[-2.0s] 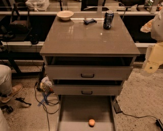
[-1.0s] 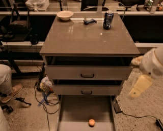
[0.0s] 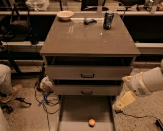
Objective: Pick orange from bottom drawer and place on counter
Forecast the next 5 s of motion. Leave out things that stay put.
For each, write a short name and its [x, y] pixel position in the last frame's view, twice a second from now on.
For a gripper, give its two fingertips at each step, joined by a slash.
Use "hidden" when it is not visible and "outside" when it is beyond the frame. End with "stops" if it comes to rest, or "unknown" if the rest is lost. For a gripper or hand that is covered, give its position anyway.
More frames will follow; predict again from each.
robot gripper: [114, 108]/[122, 79] [113, 113]/[122, 85] [112, 119]/[123, 92] [110, 121]/[120, 98] [107, 123]/[117, 101] [103, 124]/[113, 104] [100, 125]/[107, 105] [100, 125]/[107, 107] [99, 127]/[104, 107] [97, 129]/[100, 108] [94, 129]/[96, 110]

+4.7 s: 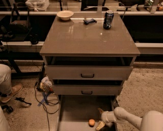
orange: [92, 122] [92, 122] [92, 122] [94, 121] [96, 119] [97, 120] [99, 120] [99, 119] [102, 115] [103, 114] [102, 116]
robot gripper: [96, 129]/[98, 108] [93, 129]/[95, 111] [90, 129]/[91, 113] [92, 126]/[93, 114] [93, 124]/[94, 115] [95, 124]/[95, 115] [97, 125]/[96, 116] [97, 124]/[96, 114] [99, 121]/[98, 110] [99, 119]/[99, 108] [99, 122]/[98, 110]

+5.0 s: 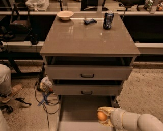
orange: [102, 116] [107, 102] [112, 88] [114, 75] [111, 65] [107, 52] [101, 39] [94, 30] [87, 29] [83, 32] [81, 35]
robot gripper: [99, 122]/[98, 110] [103, 107]/[103, 96] [107, 93]/[109, 82] [109, 80]/[111, 69] [106, 70]/[108, 59] [102, 57]/[104, 46] [96, 45]/[97, 32] [89, 36]/[90, 24] [82, 34]/[84, 23] [78, 36]/[80, 27] [76, 38]/[79, 30]

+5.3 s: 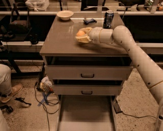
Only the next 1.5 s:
robot gripper: [76, 38]/[79, 30] [77, 37]/[80, 30] [78, 39]/[86, 28] [81, 43]/[95, 25]

